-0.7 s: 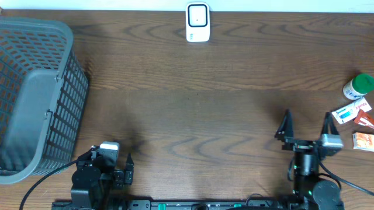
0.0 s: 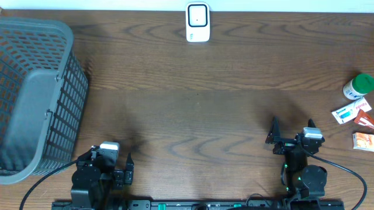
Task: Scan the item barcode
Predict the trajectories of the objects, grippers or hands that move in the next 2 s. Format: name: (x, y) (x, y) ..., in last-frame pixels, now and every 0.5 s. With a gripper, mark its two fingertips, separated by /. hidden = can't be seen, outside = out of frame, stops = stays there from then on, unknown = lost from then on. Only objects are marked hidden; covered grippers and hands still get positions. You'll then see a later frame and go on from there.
robot's left gripper: (96, 151)/(128, 155) (96, 151)/(128, 155) (95, 119)/(129, 122) stops

